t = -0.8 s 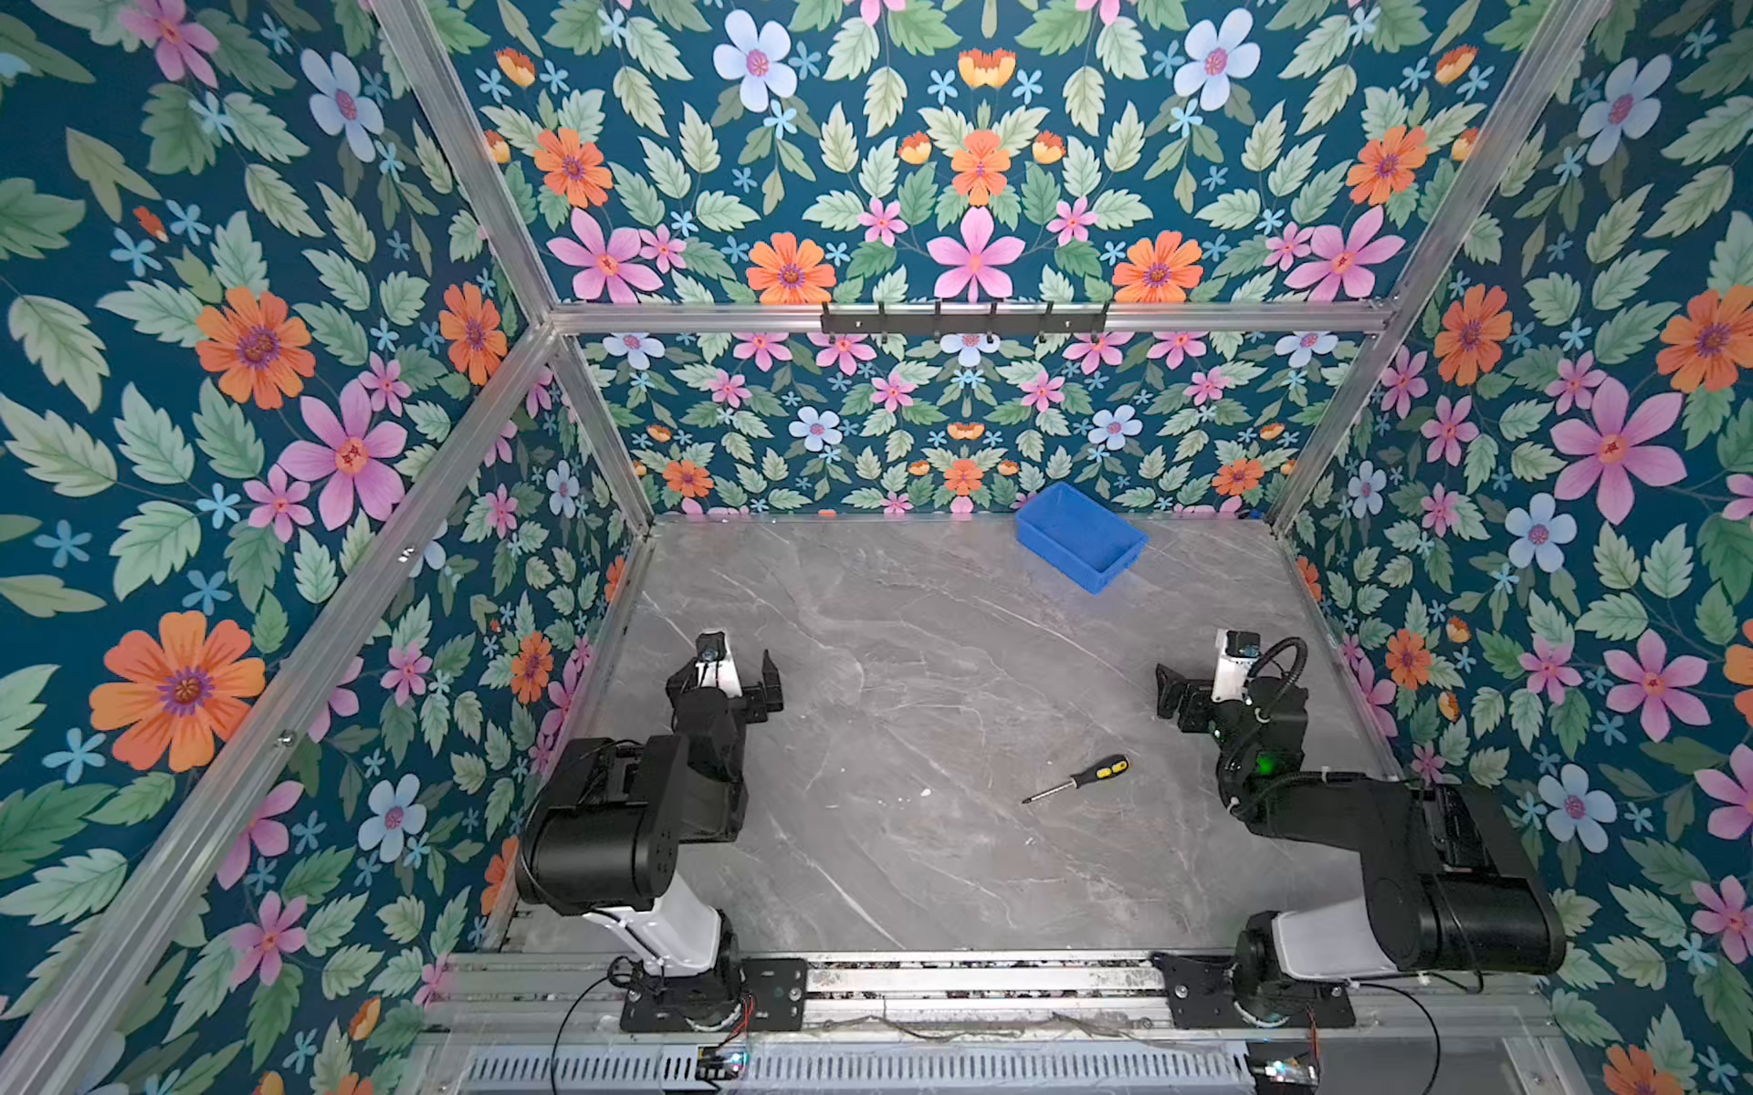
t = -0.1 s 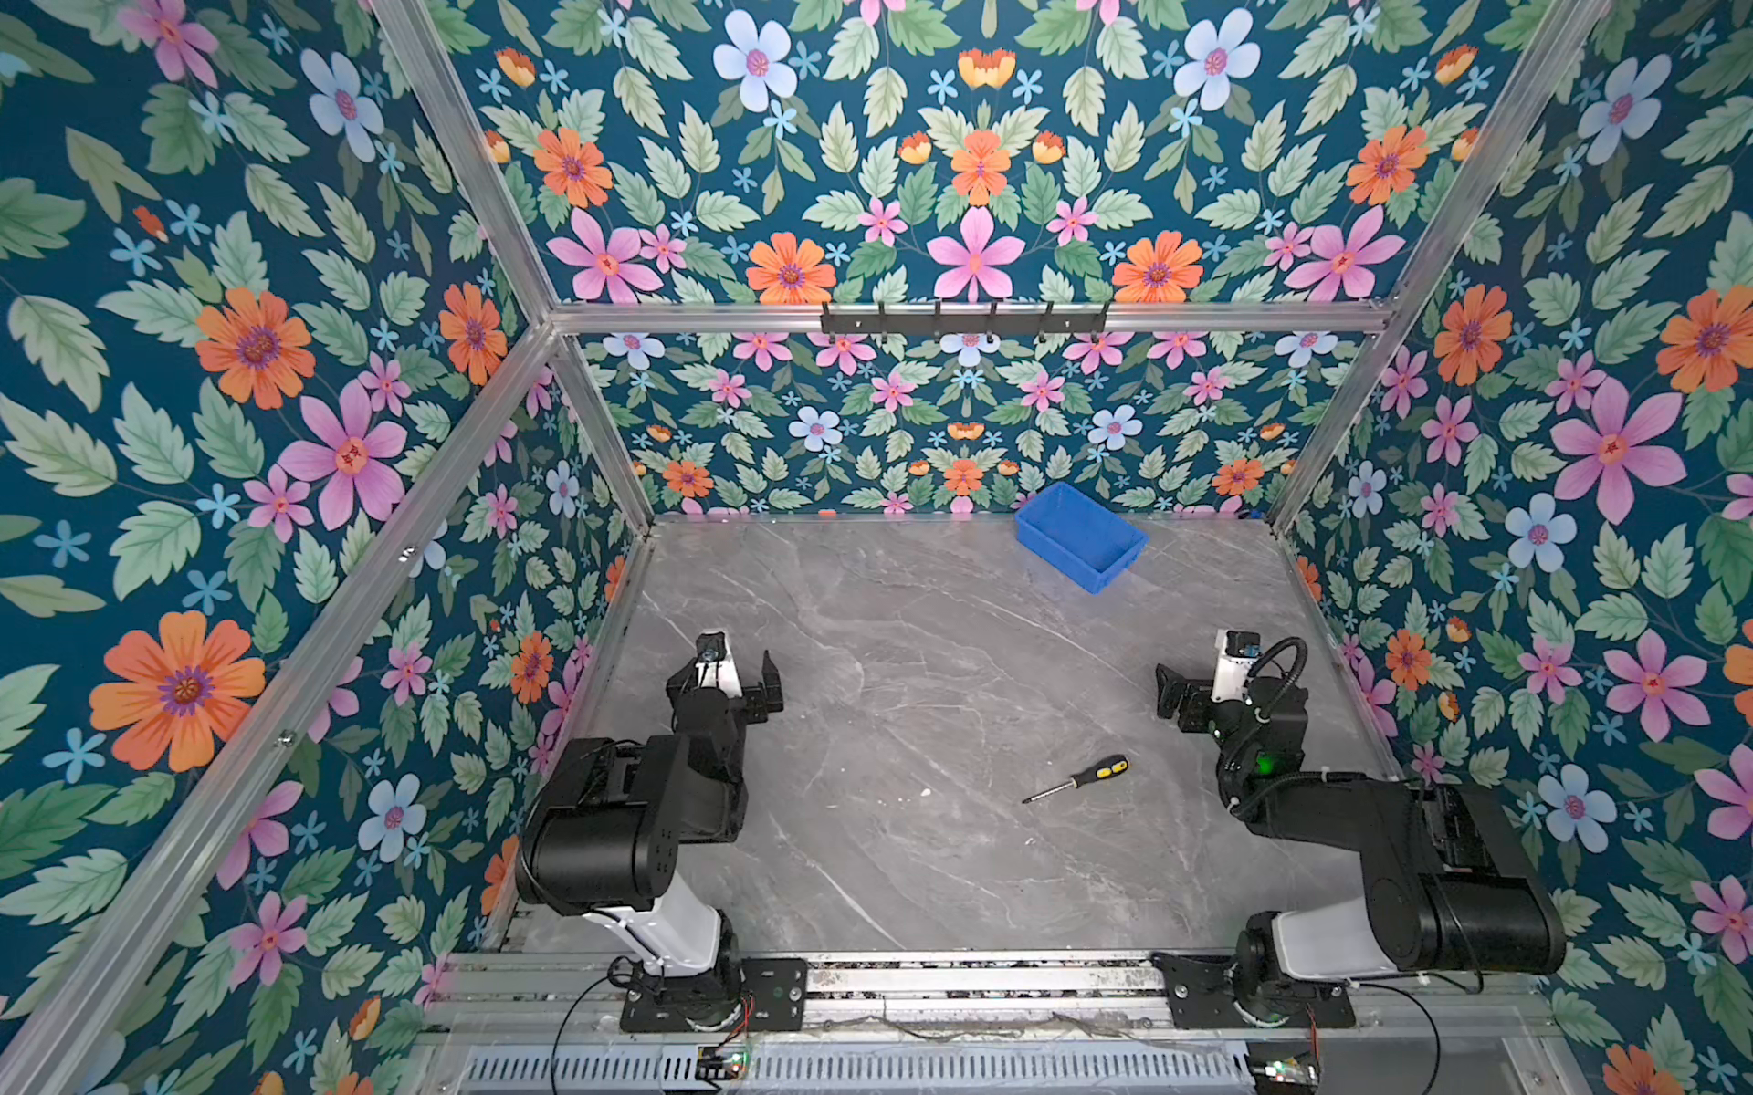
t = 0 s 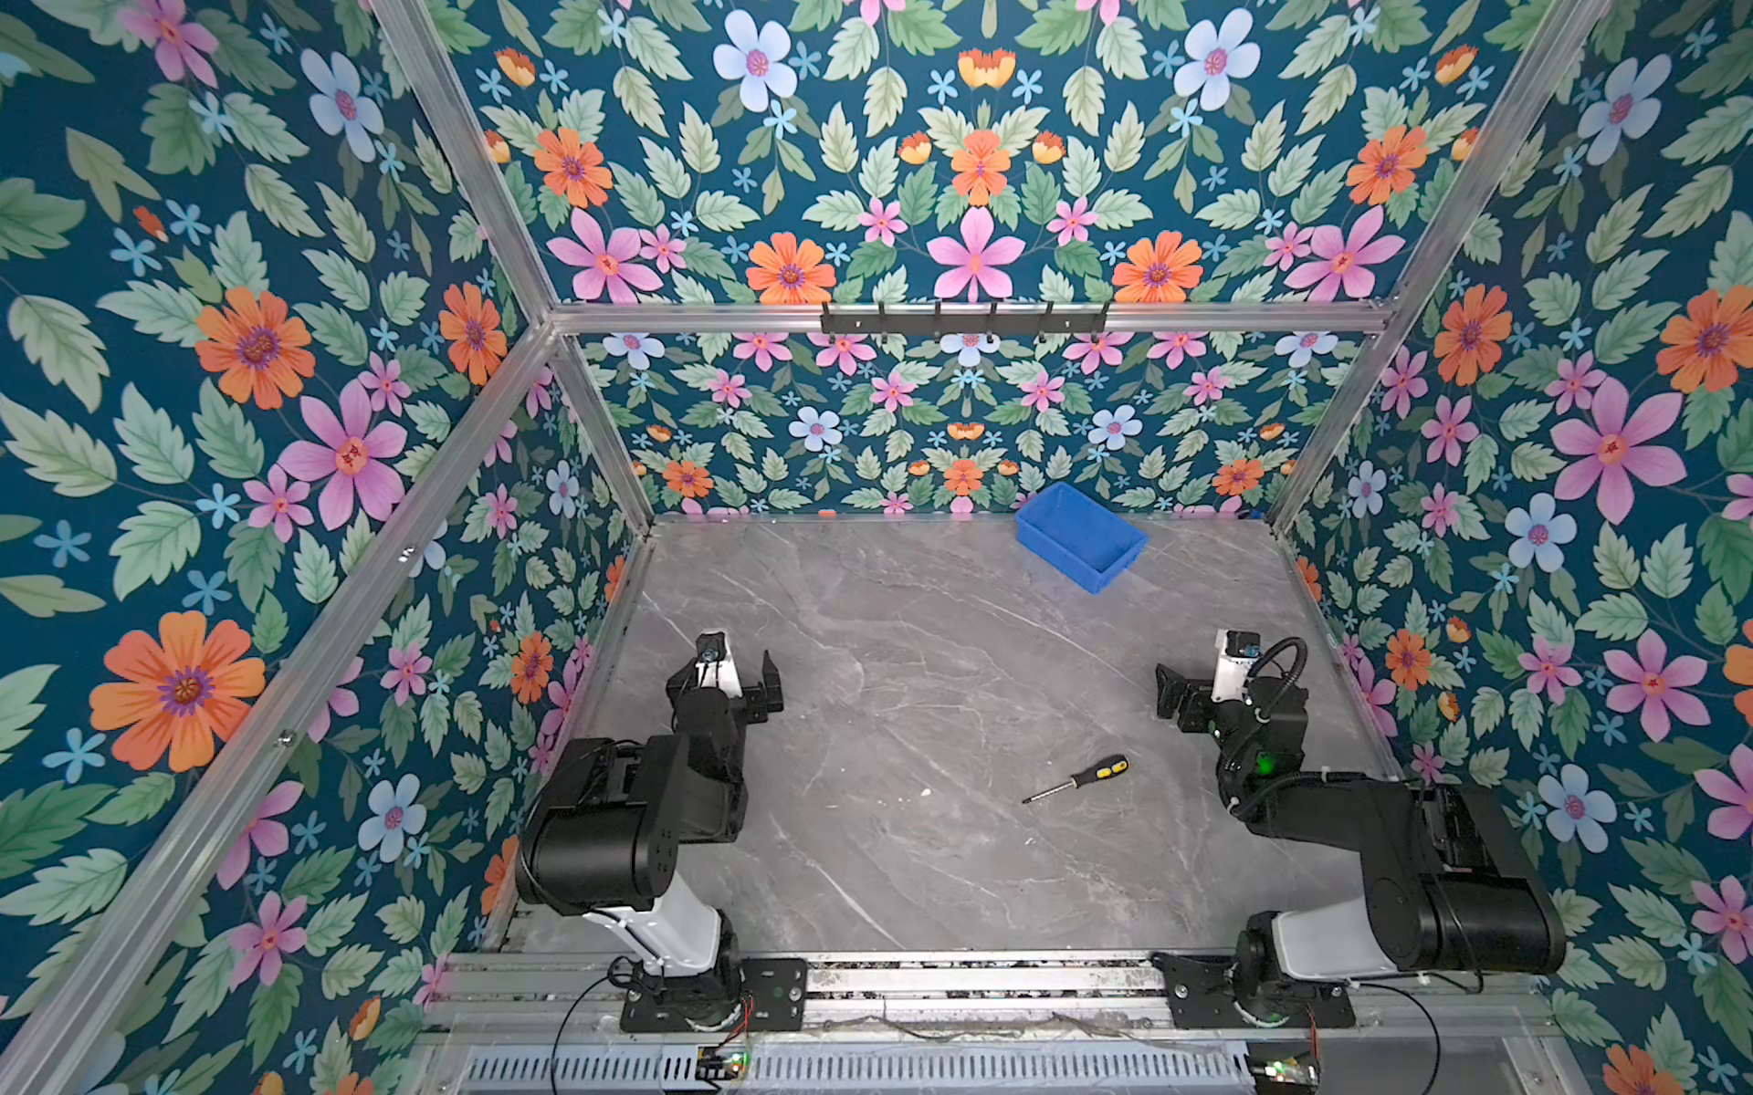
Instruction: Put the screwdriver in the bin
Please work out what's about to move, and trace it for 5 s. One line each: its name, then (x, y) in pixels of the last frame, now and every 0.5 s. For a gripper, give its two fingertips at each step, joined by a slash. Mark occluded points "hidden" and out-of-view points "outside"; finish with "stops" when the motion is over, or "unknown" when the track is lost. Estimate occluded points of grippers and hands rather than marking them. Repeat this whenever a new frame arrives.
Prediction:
black and yellow screwdriver: (1082, 777) (1082, 777) (1082, 777) (1082, 777) (1082, 777) (1081, 779) (1081, 776) (1093, 753) stops
left gripper: (688, 660)/(767, 652) (702, 650)/(786, 647) (789, 627)/(860, 657) (857, 661)/(908, 715) (876, 687)/(917, 750) (880, 694)/(918, 761) (882, 690)/(918, 759) (879, 682)/(918, 753) stops
right gripper: (1156, 709)/(1159, 662) (1161, 709)/(1156, 658) (1150, 742)/(1115, 687) (1083, 773)/(1112, 740) (1074, 787)/(1104, 755) (1076, 790)/(1100, 762) (1081, 785)/(1100, 764) (1090, 764)/(1106, 747) (1096, 764)/(1112, 747) (1092, 756)/(1109, 739) (1091, 750)/(1108, 735)

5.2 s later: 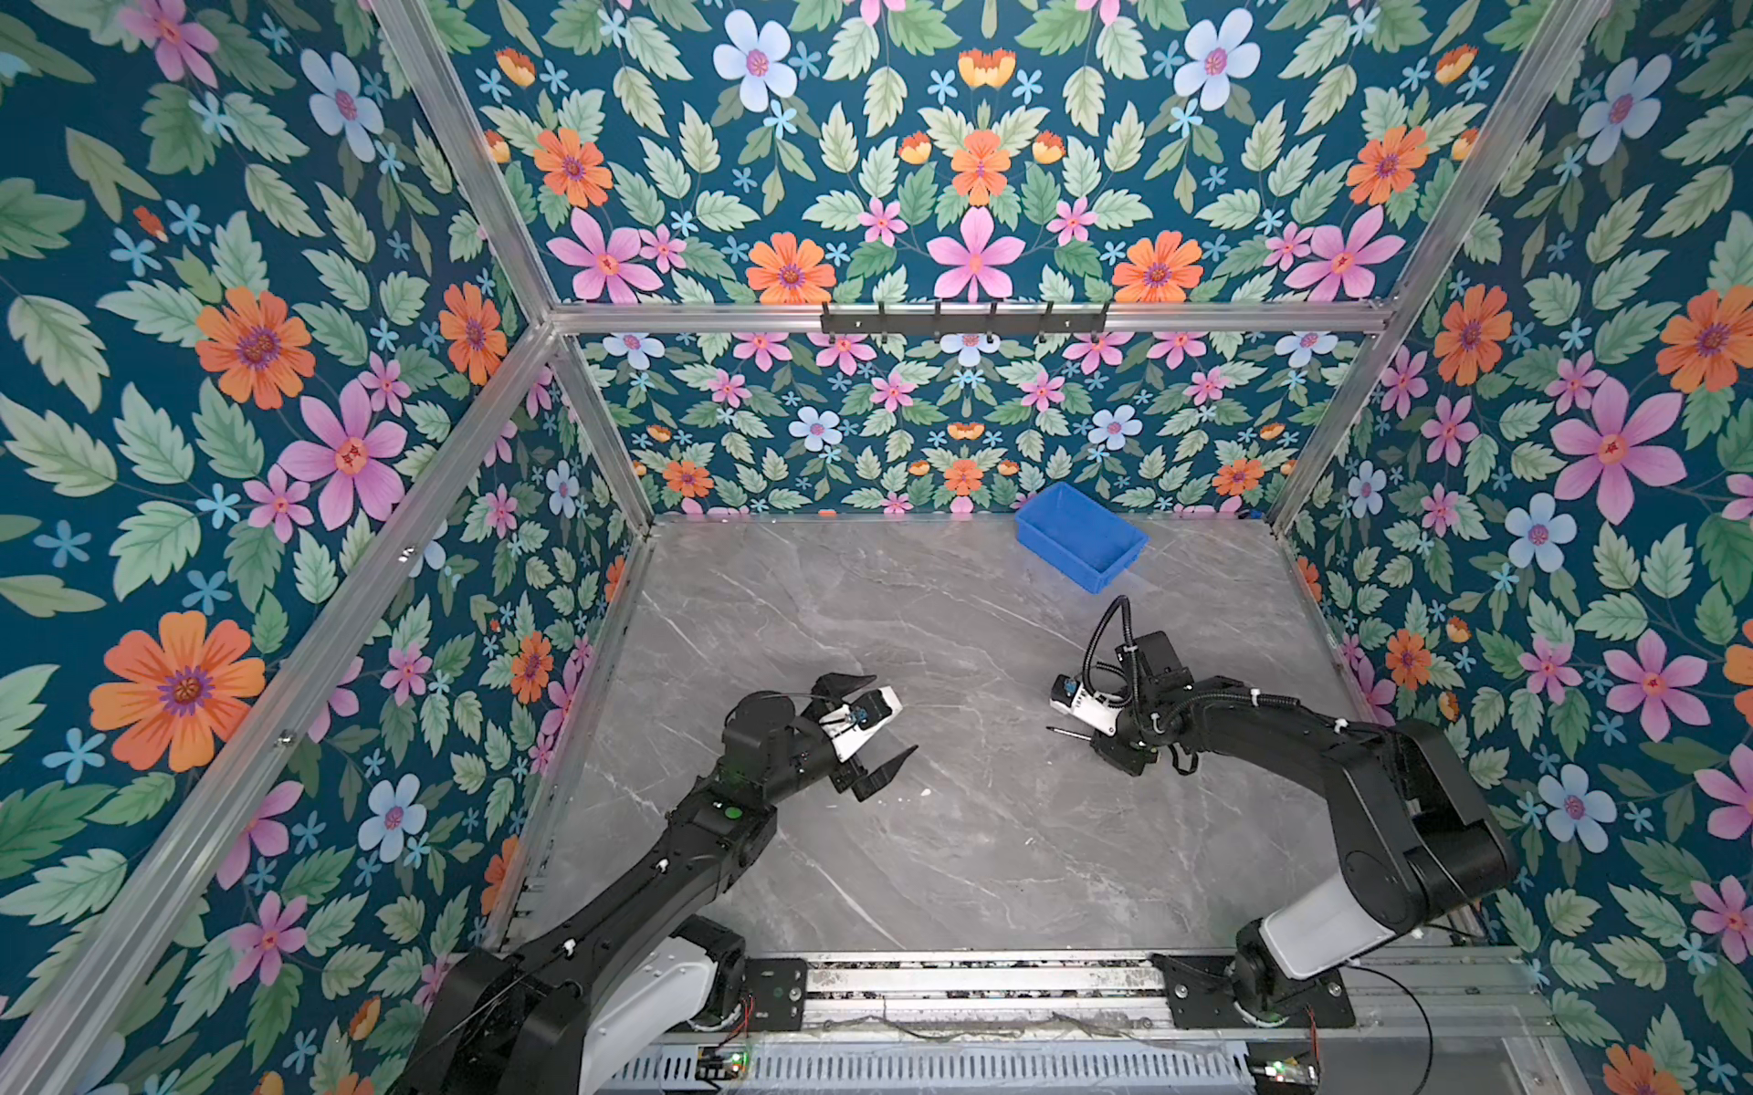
black and yellow screwdriver: (1098, 742) (1096, 693) (1106, 569) (1088, 526) (1078, 531) stops
left gripper: (879, 676)/(920, 745) (896, 676)/(937, 745) (923, 643)/(972, 704) (939, 617)/(993, 666) (949, 623)/(1001, 672) (948, 625)/(1001, 675) (916, 623)/(974, 670) (801, 628)/(872, 655) (742, 647)/(817, 656) (703, 666)/(780, 659) (690, 654)/(767, 646)
right gripper: (1093, 750)/(1109, 736) (1090, 701)/(1104, 687) (1101, 578)/(1115, 567) (1083, 534)/(1096, 523) (1073, 540)/(1087, 529) (1071, 545)/(1088, 532) (1080, 557)/(1094, 535) (1125, 633)/(1114, 593) (1150, 682)/(1139, 636) (1158, 708)/(1151, 662) (1153, 725)/(1148, 679)

